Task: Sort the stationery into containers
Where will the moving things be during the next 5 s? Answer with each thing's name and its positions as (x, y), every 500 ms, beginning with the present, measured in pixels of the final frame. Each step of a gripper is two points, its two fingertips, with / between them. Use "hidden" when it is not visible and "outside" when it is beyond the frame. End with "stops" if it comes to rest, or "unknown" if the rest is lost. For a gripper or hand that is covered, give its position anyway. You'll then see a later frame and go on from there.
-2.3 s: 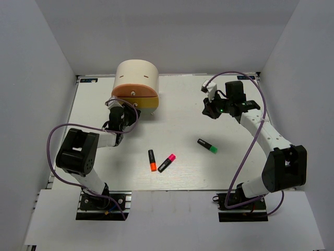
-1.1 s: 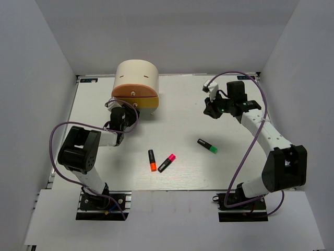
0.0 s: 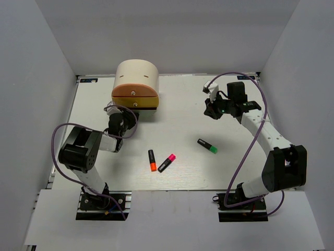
green-capped highlighter: (207, 146) (207, 146) (207, 146) (207, 146) (207, 146) (204, 140) (184, 120) (152, 104) (144, 109) hidden hidden
robot's left gripper: (135, 116)/(138, 114) (134, 122)/(137, 120) (130, 126)/(140, 120) (123, 135)/(135, 129) (120, 145)/(133, 138) (120, 150)/(132, 142) (120, 150)/(132, 142) (121, 152)/(133, 145) (122, 152)/(134, 145) (124, 152)/(135, 145) (129, 149)/(140, 144)
robot's right gripper: (204, 113)/(205, 112) (200, 127)/(205, 120) (202, 143)/(207, 135) (205, 145)/(210, 137) (205, 146)/(208, 141) (205, 146)/(207, 143) (185, 118)/(186, 113) (146, 110)/(146, 105) (138, 109)/(138, 104) (140, 112)/(140, 104) (152, 105)/(152, 105)

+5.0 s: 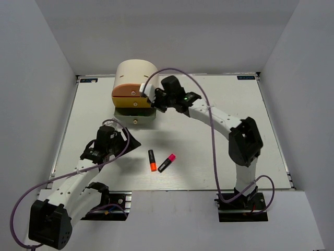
robot's left gripper: (129, 149)/(140, 144) (141, 151)/(152, 148) (149, 154)/(159, 153) (151, 156)/(155, 156) (154, 130)/(159, 132) (149, 112)/(153, 116) (146, 103)/(149, 108) (146, 99)/(149, 103) (145, 102)/(148, 106) (142, 102)/(148, 112) (141, 87)/(153, 101)
robot's right gripper: (152, 105)/(152, 105) (186, 103)/(187, 102) (195, 103)/(196, 102) (198, 105)/(199, 104) (196, 107)/(202, 103) (200, 106)/(205, 102) (203, 107)/(209, 103) (204, 107)/(210, 104) (204, 107)/(210, 103) (204, 107)/(210, 104) (199, 115)/(203, 110)

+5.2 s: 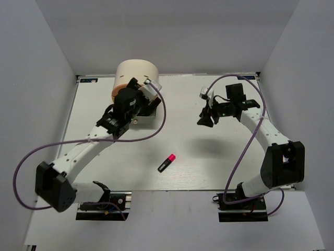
pink-capped highlighter: (166, 163) (166, 163) (166, 163) (166, 163) (157, 134) (146, 115) (139, 112) (138, 113) hidden hidden hidden
robot's left gripper: (137, 87)/(152, 99) (118, 128)/(135, 125) (114, 154)/(126, 142) (114, 157)/(125, 145) (116, 158)/(127, 146) (118, 158)/(129, 146) stops
robot's right gripper: (197, 123)/(199, 116) (180, 152)/(175, 141) (172, 163)/(165, 154) (168, 163)/(165, 157) (163, 147)/(161, 143) (146, 107)/(146, 102) (145, 111)/(145, 106) (145, 114)/(146, 110) (145, 115)/(145, 108) (142, 113)/(142, 113) (145, 126)/(145, 126)

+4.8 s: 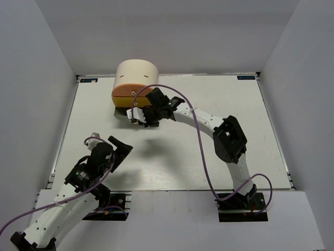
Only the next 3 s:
robot's left gripper: (120, 159)/(131, 147) (120, 160)/(130, 148) (119, 160)/(130, 148) (118, 160)/(129, 148) (118, 160)/(129, 148) (121, 151)/(132, 141) (127, 132)/(141, 128)
robot's right gripper: (143, 126)/(143, 126) (144, 119)/(144, 119) (144, 117)/(144, 117) (143, 111)/(143, 111) (143, 110)/(143, 110) (149, 115)/(149, 114) (175, 109)/(185, 98)

